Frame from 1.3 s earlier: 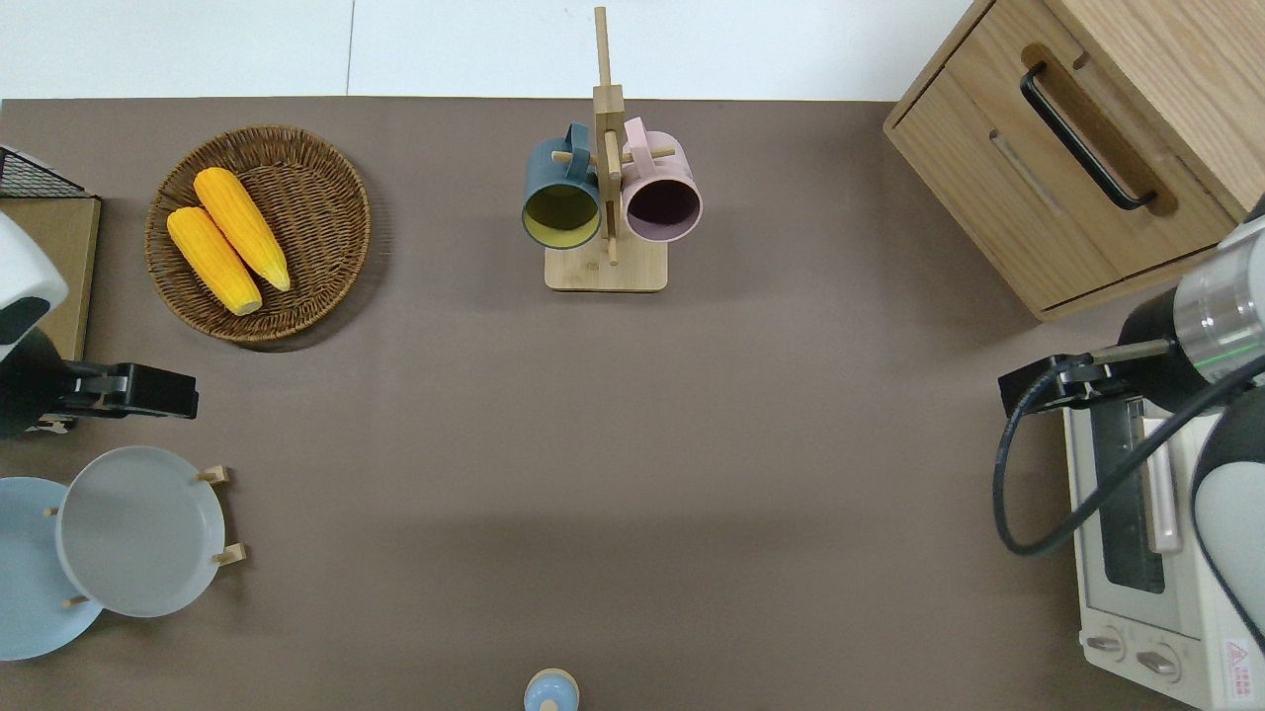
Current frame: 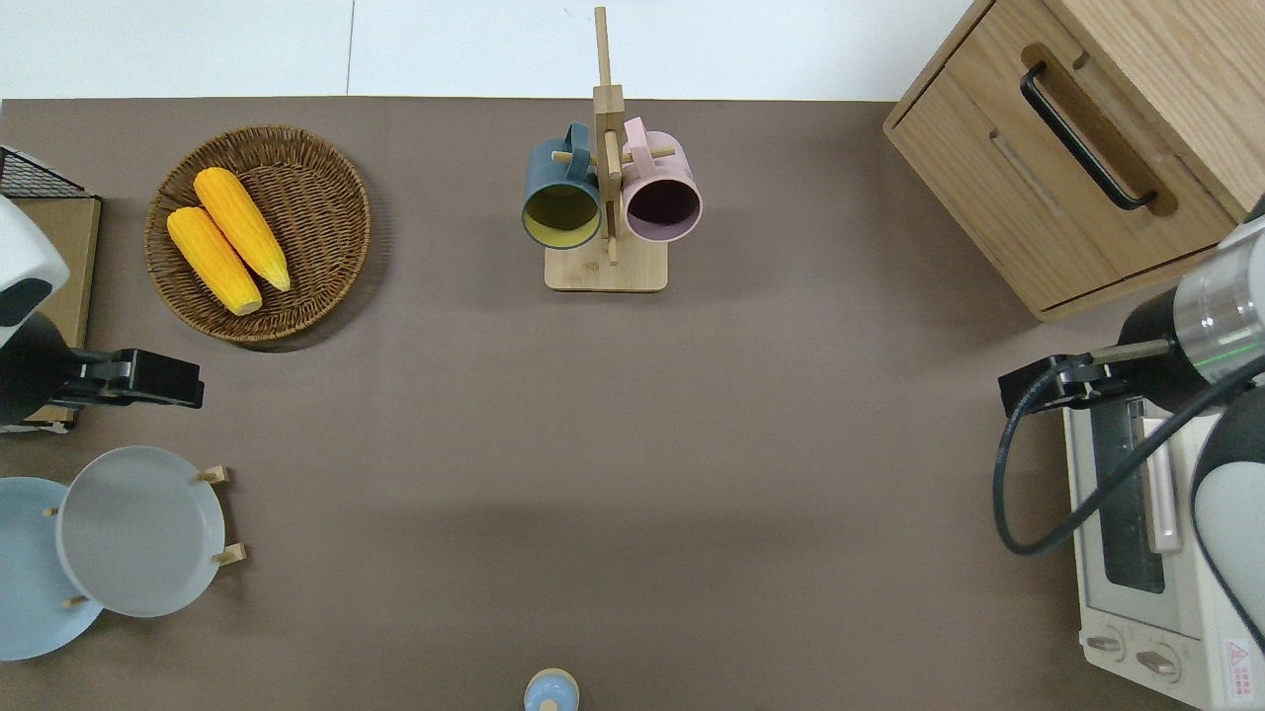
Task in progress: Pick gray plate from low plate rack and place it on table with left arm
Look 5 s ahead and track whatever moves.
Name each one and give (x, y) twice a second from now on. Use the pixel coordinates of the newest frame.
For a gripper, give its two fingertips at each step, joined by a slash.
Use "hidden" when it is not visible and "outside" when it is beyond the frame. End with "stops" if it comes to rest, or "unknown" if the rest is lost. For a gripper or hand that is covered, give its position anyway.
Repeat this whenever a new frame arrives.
gray plate: (140, 531) (140, 531) (140, 531) (140, 531) (140, 531) (140, 531) (140, 531) (143, 530) (116, 533) (85, 535) (171, 511)
left gripper: (200, 381)/(204, 393) (186, 453)/(190, 460) (154, 510)/(158, 513) (89, 521)/(93, 524) (98, 521)/(103, 524) (107, 521)/(113, 525) (113, 520)/(119, 525) (100, 518)/(106, 523) (57, 517)/(63, 521) (18, 517)/(24, 521) (107, 492)/(111, 496)

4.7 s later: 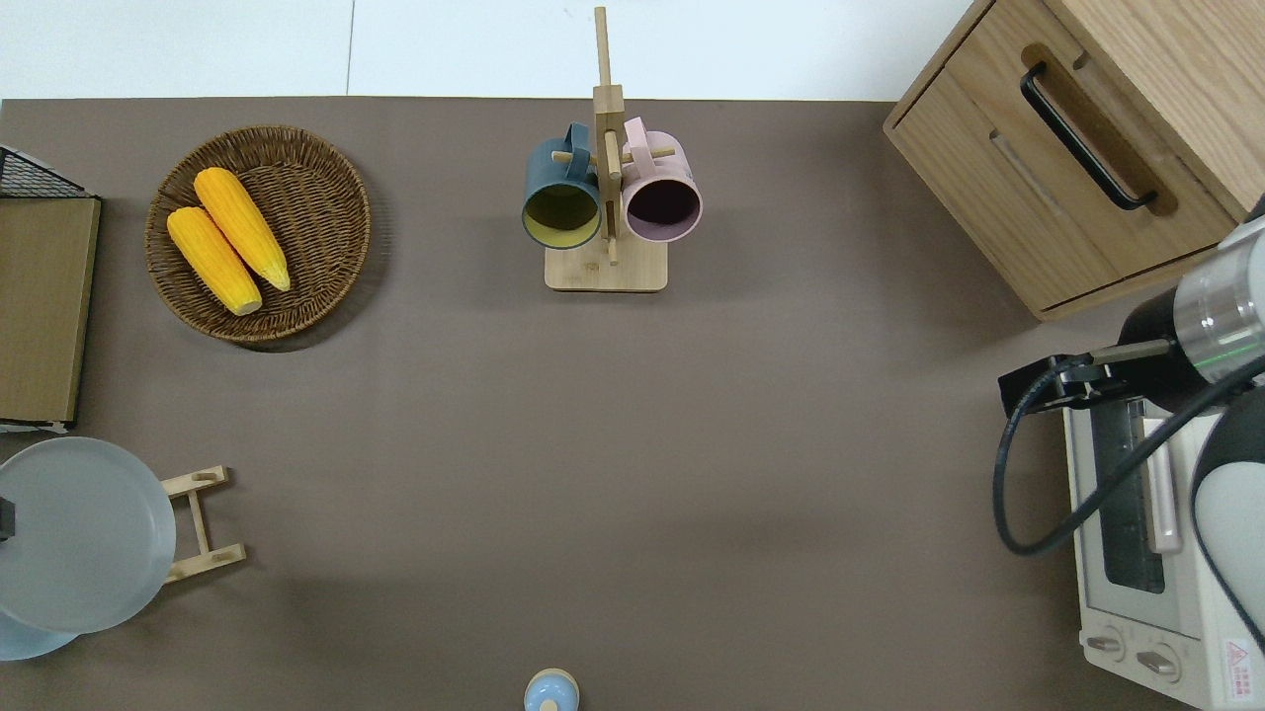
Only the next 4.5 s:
gray plate: (77, 535) (216, 502) (320, 502) (328, 503) (398, 499) (416, 501) (430, 502) stops
left gripper: (8, 517)/(14, 521) (153, 482)/(157, 486) (261, 484)/(265, 488) (271, 484)/(275, 488) (349, 482)/(353, 486) (366, 484)/(371, 487) (357, 475)/(363, 479) (287, 436)/(291, 442) (198, 406)/(202, 414) (134, 398)/(140, 406)

